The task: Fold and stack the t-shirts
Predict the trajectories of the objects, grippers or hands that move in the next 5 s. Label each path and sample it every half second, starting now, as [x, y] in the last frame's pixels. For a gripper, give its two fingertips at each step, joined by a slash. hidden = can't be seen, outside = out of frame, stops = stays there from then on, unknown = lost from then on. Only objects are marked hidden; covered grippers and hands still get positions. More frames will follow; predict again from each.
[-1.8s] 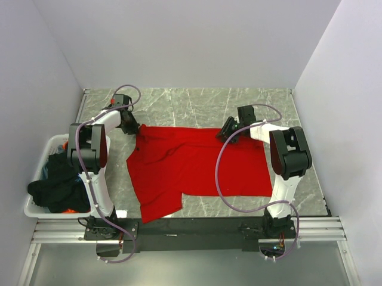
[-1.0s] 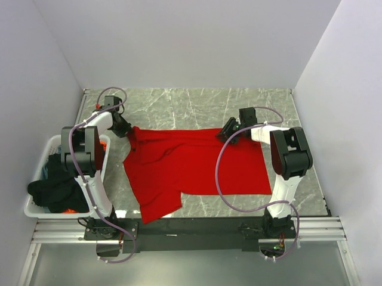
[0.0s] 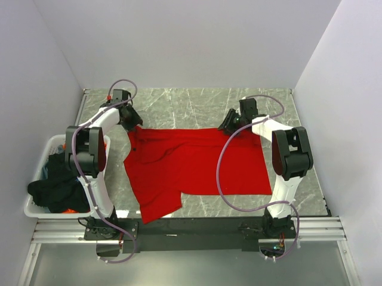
robot's left gripper: [136, 129]/[141, 125] [137, 129]/[137, 129] [132, 128]/[132, 128] [134, 123]/[134, 122] [124, 119]/[136, 110] [122, 133]/[135, 123] [137, 156]/[143, 153] [140, 161]/[146, 158] [141, 159]/[146, 157] [143, 157]/[147, 154] [144, 156]/[144, 156]
robot's right gripper: [218, 129]/[223, 132] [219, 131]/[223, 134] [222, 127]/[226, 130] [225, 121]/[229, 124] [244, 120]/[250, 125] [254, 142]/[259, 149] [253, 140]/[256, 146] [252, 140]/[255, 146] stops

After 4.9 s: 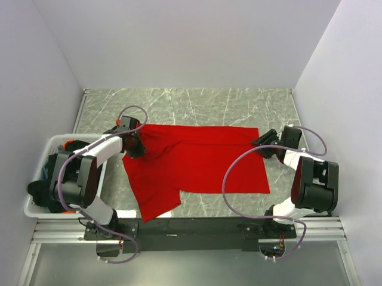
robot's left gripper: [144, 155]/[144, 155] [141, 153]/[141, 153] [143, 164]/[143, 164] [143, 163]/[143, 163] [143, 162]/[143, 162] [143, 162]/[143, 162] [142, 154]/[142, 154] [140, 159]/[140, 159] [132, 167]/[143, 159] [139, 131]/[143, 128] [134, 133]/[136, 131]
robot's right gripper: [251, 142]/[254, 148] [251, 142]/[254, 148] [252, 141]/[256, 148] [254, 141]/[257, 148] [256, 138]/[257, 140] [259, 140]/[259, 140] [259, 142]/[259, 142] [257, 145]/[259, 147] [261, 137]/[265, 141] [257, 127]/[259, 130] [254, 130]/[257, 132]

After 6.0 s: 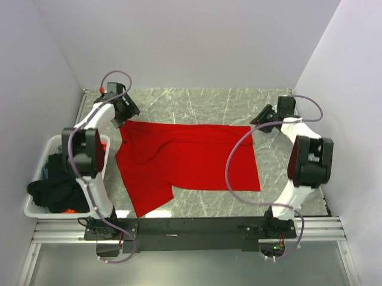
robot's left gripper: [125, 124]/[138, 115] [154, 144]/[160, 144] [159, 154]/[160, 155] [160, 150]/[162, 151] [159, 147]/[161, 148] [160, 148]/[160, 148] [163, 150]/[163, 150] [167, 153]/[167, 153] [166, 150]/[172, 152] [142, 148]/[151, 147] [140, 163]/[144, 162]
robot's right gripper: [251, 123]/[255, 126] [234, 141]/[239, 144] [239, 158]/[244, 159] [239, 163]/[244, 165] [238, 166]/[243, 168] [238, 166]/[242, 168] [238, 166]/[242, 168] [238, 166]/[242, 168] [238, 167]/[243, 169] [238, 165]/[242, 167] [237, 162]/[242, 164]

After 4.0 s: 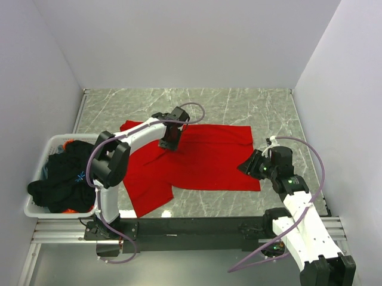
red t-shirt: [183, 161] [183, 161] [183, 161] [182, 161] [182, 161] [184, 158] [189, 150] [192, 145] stops
robot's left gripper: [166, 150]/[172, 152] [142, 148]/[151, 147] [140, 163]/[144, 162] [130, 160]/[140, 156] [140, 138]/[149, 135] [144, 140]/[153, 137] [152, 130]/[161, 127] [150, 128]/[163, 121] [126, 154]/[140, 147] [129, 162]/[136, 157] [131, 166]/[136, 163]
robot's right gripper: [238, 167]/[243, 169] [238, 165]/[242, 167] [237, 162]/[242, 164] [241, 162]/[246, 165] [240, 139]/[243, 141] [237, 137]/[240, 139] [242, 122]/[245, 124] [253, 114]/[259, 118] [251, 144]/[261, 148] [253, 165]/[262, 170] [252, 166]/[261, 171]

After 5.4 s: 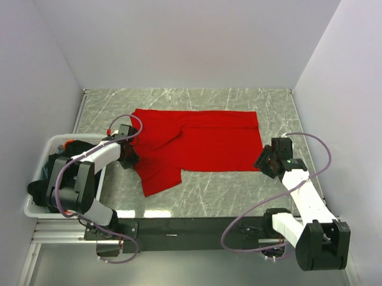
red t-shirt: [192, 145] [192, 145] [192, 145] [192, 145] [192, 145] [191, 148] [190, 147] [190, 140] stops
robot's left gripper: [130, 167]/[135, 164] [134, 164]/[134, 164] [134, 164]/[134, 164] [134, 164]/[134, 164] [134, 164]/[134, 164] [132, 168]/[132, 168] [128, 155]/[128, 155] [131, 142]/[131, 142] [131, 140]/[131, 140] [133, 137]/[133, 137] [132, 138]/[134, 137]
robot's right gripper: [255, 165]/[263, 171] [265, 169]/[273, 175] [263, 169]/[270, 175] [263, 167]/[269, 171] [263, 168]/[266, 171] [265, 175]/[265, 175] [269, 161]/[269, 161] [267, 150]/[267, 150] [264, 143]/[264, 143] [262, 139]/[262, 139] [260, 139]/[260, 139]

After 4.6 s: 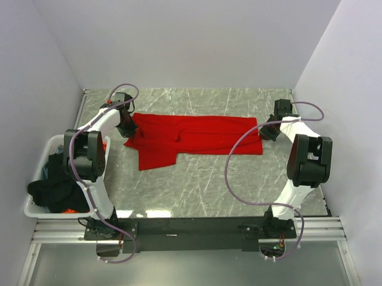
robot's left gripper: [133, 137]/[133, 137] [130, 139]/[136, 136] [120, 145]/[136, 135] [135, 169]/[148, 162] [147, 167]/[147, 167] [154, 124]/[154, 124] [153, 118]/[153, 118] [146, 119]/[154, 113] [126, 140]/[140, 130] [123, 149]/[136, 139] [127, 148]/[137, 138]
robot's right gripper: [261, 138]/[261, 138] [258, 138]/[261, 140] [252, 134]/[261, 140] [239, 152]/[248, 157] [240, 158]/[248, 162] [240, 159]/[248, 163] [239, 160]/[246, 163] [235, 147]/[241, 151] [251, 147]/[258, 152] [254, 151]/[260, 159] [253, 146]/[257, 154]

